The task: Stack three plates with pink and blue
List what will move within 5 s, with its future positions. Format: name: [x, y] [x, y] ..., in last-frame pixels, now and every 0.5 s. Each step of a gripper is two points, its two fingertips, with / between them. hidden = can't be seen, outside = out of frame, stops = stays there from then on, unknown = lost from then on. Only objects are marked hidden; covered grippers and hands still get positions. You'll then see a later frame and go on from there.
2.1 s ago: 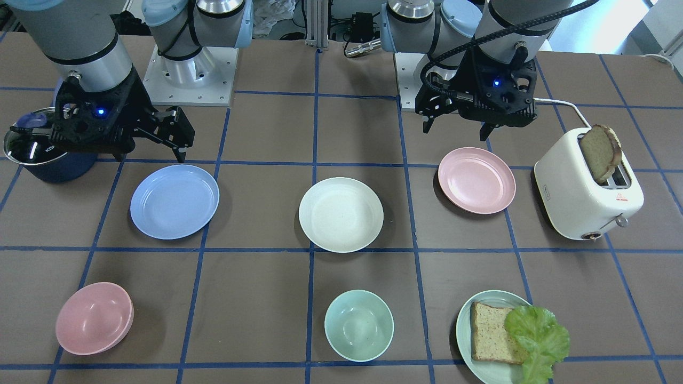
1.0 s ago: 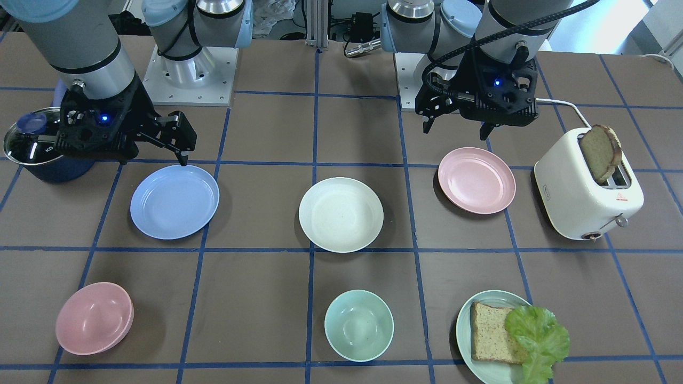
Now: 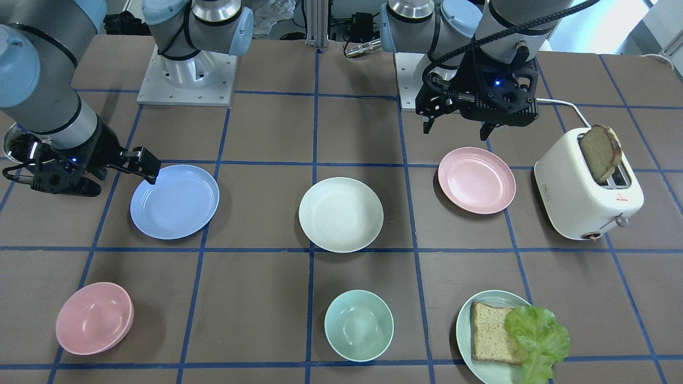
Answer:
robot's right gripper: [153, 180]/[108, 176] [142, 190]/[100, 186] [148, 193]/[108, 189] [157, 198]/[119, 195] [155, 198]/[117, 195] [157, 200]/[122, 197] [154, 200]/[131, 198] [140, 198]/[133, 197] [137, 195]/[134, 195] stops

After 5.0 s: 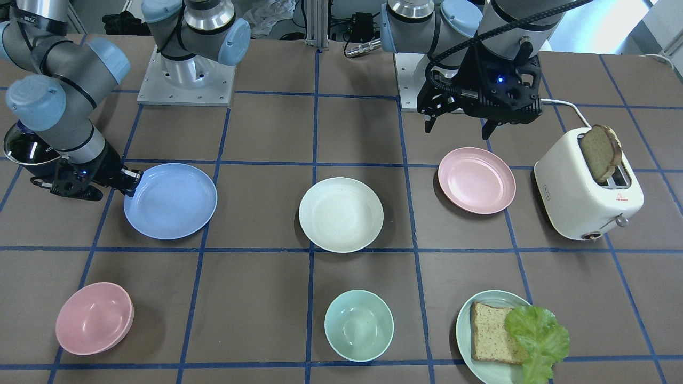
pink plate: [477, 180] [477, 180] [477, 180] [476, 180] [475, 180] [474, 180] [474, 182] [469, 191] [423, 189] [372, 189] [350, 195]
robot's left gripper: [483, 135]/[430, 129] [482, 135]/[430, 129] [466, 137]/[419, 132] [459, 154]/[421, 151] [454, 170]/[421, 167] [441, 173]/[430, 172] [437, 174]/[435, 174] [436, 182]/[434, 181] [385, 177]/[383, 177] [331, 173]/[329, 173] [309, 178]/[307, 178]

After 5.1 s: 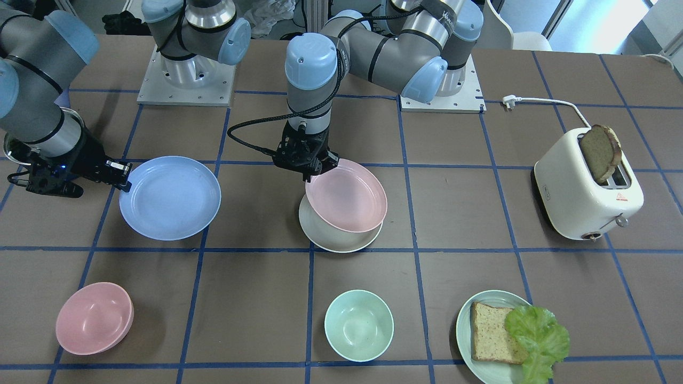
blue plate: [171, 197] [181, 197] [192, 197] [220, 198] [263, 201] [306, 203] [333, 205] [338, 207] [340, 209] stops
pink plate: [346, 196] [344, 203] [342, 209] stops
robot's left gripper: [308, 180]/[307, 180] [306, 186]/[301, 185] [342, 176]/[305, 171] [405, 141]/[356, 139] [447, 133]/[396, 132] [458, 132]/[406, 130] [458, 127]/[407, 125] stops
robot's right gripper: [129, 188]/[127, 188] [129, 188]/[127, 188] [139, 186]/[137, 186] [190, 179]/[188, 179] [260, 178]/[258, 178] [284, 188]/[282, 187] [297, 187]/[295, 187] [299, 189]/[298, 188] [306, 192]/[292, 188] [290, 211]/[258, 206] [237, 215]/[191, 213]

